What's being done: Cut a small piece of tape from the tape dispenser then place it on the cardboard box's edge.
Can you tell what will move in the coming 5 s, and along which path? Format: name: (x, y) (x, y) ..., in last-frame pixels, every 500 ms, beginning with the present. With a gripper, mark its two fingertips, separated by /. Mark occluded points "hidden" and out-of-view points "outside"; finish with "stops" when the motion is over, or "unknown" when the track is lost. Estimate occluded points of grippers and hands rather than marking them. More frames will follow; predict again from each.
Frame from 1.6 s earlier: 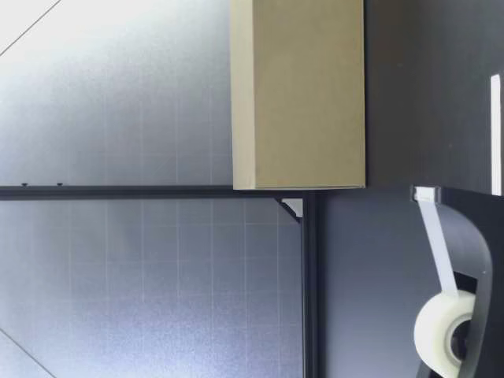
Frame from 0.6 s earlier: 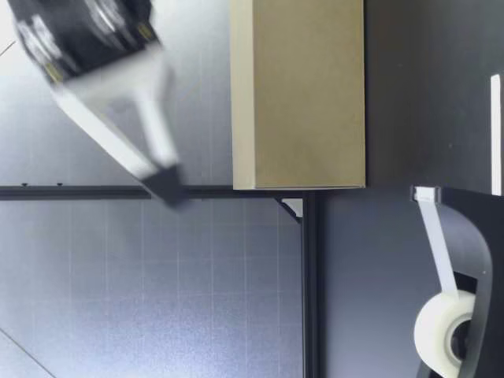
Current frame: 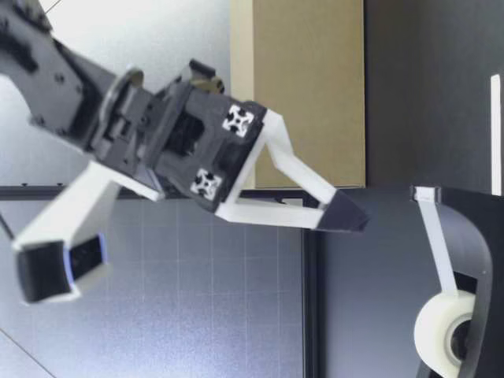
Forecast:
small piece of translucent tape: (433, 224) (433, 224) (433, 225) (434, 225) (431, 226) (414, 226) (406, 176) (414, 143) (448, 140) (348, 150) (204, 191)
robot's left gripper: outside outside outside outside outside outside outside outside outside outside (124, 374)/outside
robot's right gripper: (321, 225)/(321, 225) (321, 238)/(326, 235) (362, 255)/(383, 239) (385, 252)/(407, 236) (397, 245)/(401, 243) (368, 249)/(370, 248) (364, 190)/(366, 189) (370, 165)/(372, 164) (412, 164)/(413, 163) (344, 154)/(345, 154) (168, 197)/(169, 197)

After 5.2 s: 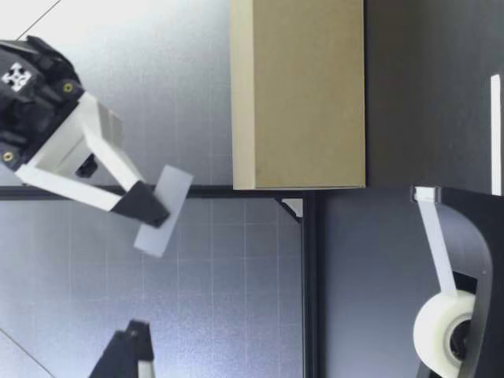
small piece of translucent tape: (164, 210) (162, 232) (161, 245) (164, 240) (174, 229) (185, 217) (224, 188) (247, 188) (253, 187) stops
robot's left gripper: (140, 342)/(125, 358) (147, 302)/(131, 313) (158, 284)/(145, 291) (151, 288)/(151, 288) (151, 288)/(151, 288) (156, 258)/(155, 258) (218, 210)/(218, 210) (241, 213)/(241, 212) (249, 212)/(249, 211) (250, 212)/(250, 212) (256, 215)/(244, 207)
robot's right gripper: (137, 214)/(138, 214) (134, 239)/(135, 239) (128, 252)/(129, 252) (129, 250)/(131, 250) (126, 248)/(146, 245) (116, 165)/(128, 159) (143, 140)/(144, 133) (190, 160)/(189, 158) (218, 168)/(218, 167) (236, 180)/(235, 179) (233, 182)/(233, 180)

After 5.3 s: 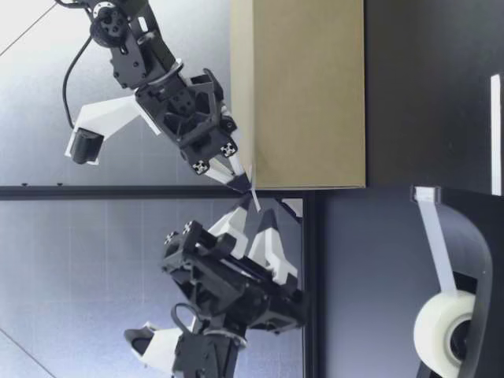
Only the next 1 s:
robot's left gripper: (266, 225)/(239, 206) (192, 231)/(175, 217) (125, 253)/(118, 251)
robot's right gripper: (233, 182)/(232, 181) (142, 176)/(142, 174) (80, 110)/(81, 110)

